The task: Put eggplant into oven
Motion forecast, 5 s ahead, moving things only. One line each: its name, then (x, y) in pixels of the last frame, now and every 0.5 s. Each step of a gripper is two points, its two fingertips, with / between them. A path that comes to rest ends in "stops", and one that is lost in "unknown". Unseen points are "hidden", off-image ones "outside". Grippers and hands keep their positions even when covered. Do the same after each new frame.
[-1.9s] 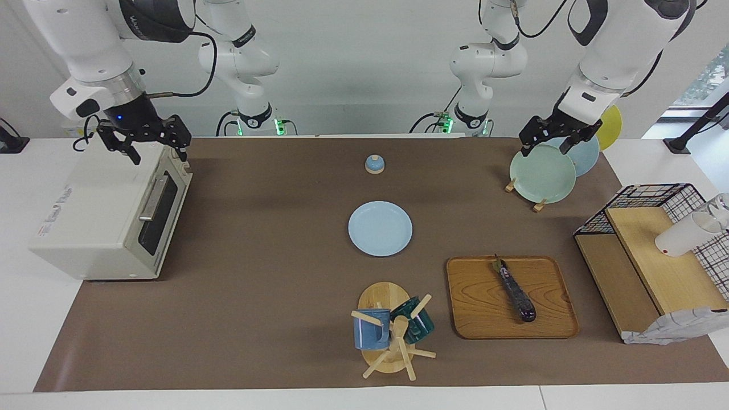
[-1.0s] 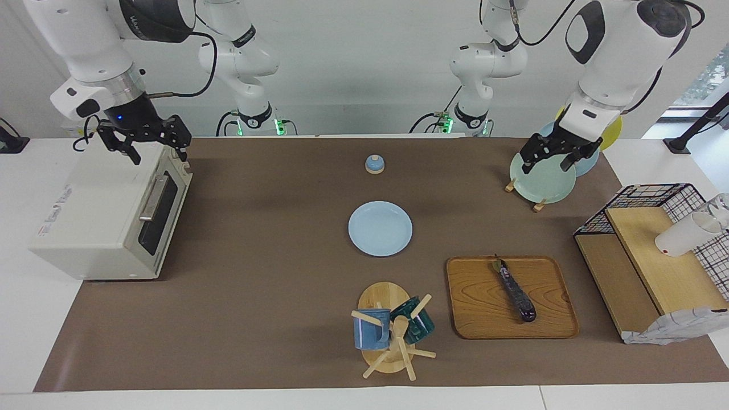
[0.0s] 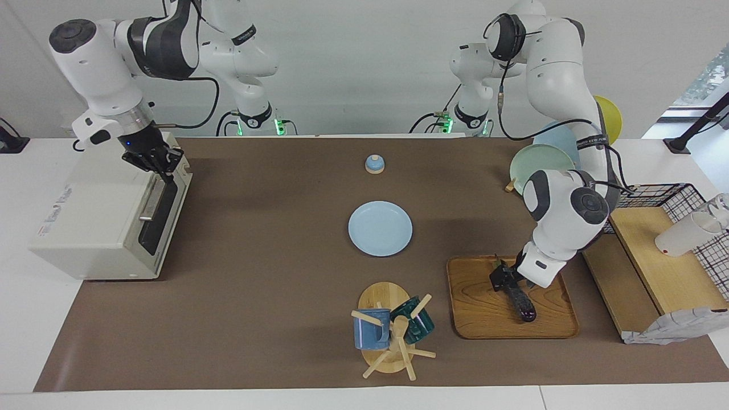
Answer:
dark purple eggplant: (516, 293) (516, 293) (514, 294) (489, 254) (424, 220) (388, 212) (384, 215) stops
oven door with glass window: (161, 215) (161, 215) (161, 215) (164, 215) (176, 218) (189, 224) (195, 229) stops
robot's left gripper: (499, 289)/(530, 286) (500, 294)/(527, 291) (508, 293)/(518, 292) (497, 258)/(508, 257) (410, 215)/(420, 214) (381, 214)/(389, 213) (377, 216)/(389, 214) (427, 214)/(458, 211) (505, 200)/(538, 198) (519, 155)/(555, 152) (515, 157)/(549, 153)
robot's right gripper: (168, 181)/(169, 181) (159, 189)/(160, 189) (161, 189)/(162, 189) (168, 190)/(168, 191) (201, 202)/(202, 202) (219, 216)/(219, 216) (231, 227)/(231, 227) (249, 228)/(249, 228) (342, 201)/(343, 201) (412, 214)/(419, 213) (401, 219)/(409, 217)

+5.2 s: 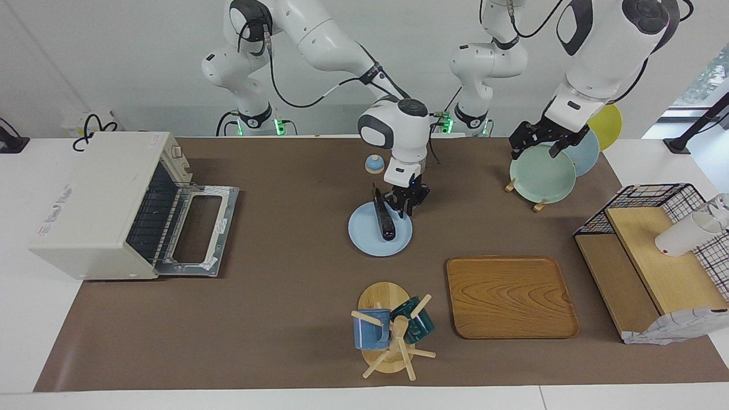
dark purple eggplant: (384, 216) (382, 216) (346, 210) (260, 203) (191, 205) (152, 214) stops
light blue plate: (379, 228) (377, 227) (342, 216) (257, 205) (195, 202) (161, 211) stops
robot's right gripper: (401, 218)/(408, 216) (402, 217)/(404, 216) (379, 210)/(380, 210) (287, 205)/(288, 205) (211, 203)/(212, 203) (190, 212)/(191, 212) (189, 211)/(193, 212) (208, 211)/(215, 210) (253, 232)/(254, 232) (243, 234)/(244, 234) (231, 234)/(231, 234)

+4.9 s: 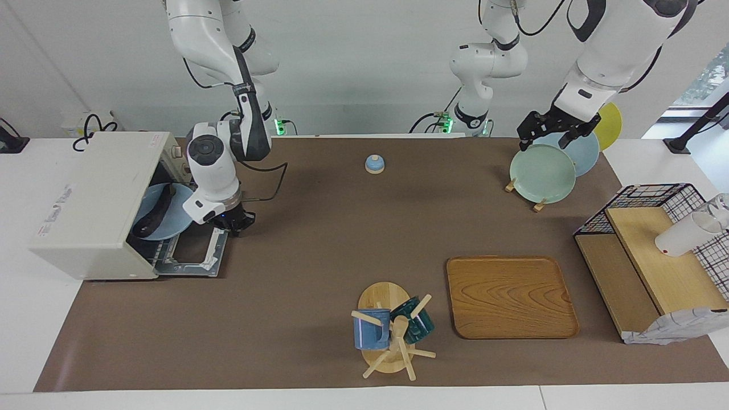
light blue plate: (163, 212) (153, 212) (139, 212) (133, 213) stops
oven door with glass window: (197, 230) (188, 224) (172, 217) (163, 215) stops
robot's right gripper: (232, 234)/(232, 234) (220, 225)/(220, 225) (184, 207)/(185, 207) (170, 187)/(170, 187) (173, 175)/(183, 174) (152, 165)/(194, 161) (148, 158)/(191, 157) (148, 167)/(190, 167) (144, 169)/(186, 169) stops

